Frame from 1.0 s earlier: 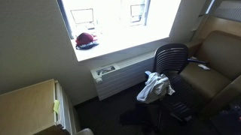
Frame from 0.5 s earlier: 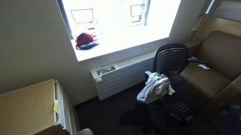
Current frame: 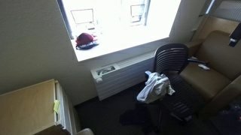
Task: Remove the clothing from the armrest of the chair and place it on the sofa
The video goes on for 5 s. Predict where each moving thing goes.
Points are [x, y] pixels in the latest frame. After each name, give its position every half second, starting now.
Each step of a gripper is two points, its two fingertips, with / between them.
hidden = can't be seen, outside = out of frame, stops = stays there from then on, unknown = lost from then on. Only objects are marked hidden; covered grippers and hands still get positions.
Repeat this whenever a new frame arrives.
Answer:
light grey garment: [154, 88] [154, 88] [154, 88] [154, 88] [154, 88] [154, 88] [154, 88] [155, 85] [161, 72] [168, 61] [177, 54]
gripper: outside/[230, 44] [202, 64]/[192, 68] [191, 68]/[181, 71] [179, 84]/[170, 86] [174, 80]/[165, 83] [174, 81]/[166, 83] [170, 83]/[167, 84] [168, 83]/[168, 83] [168, 58]/[168, 58] [190, 27]/[189, 27] [198, 23]/[197, 23]

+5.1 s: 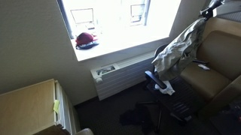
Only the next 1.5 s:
light grey garment: [180, 52] [213, 37] [215, 40] [235, 58]
gripper: [205, 19]/[205, 19] outside outside outside

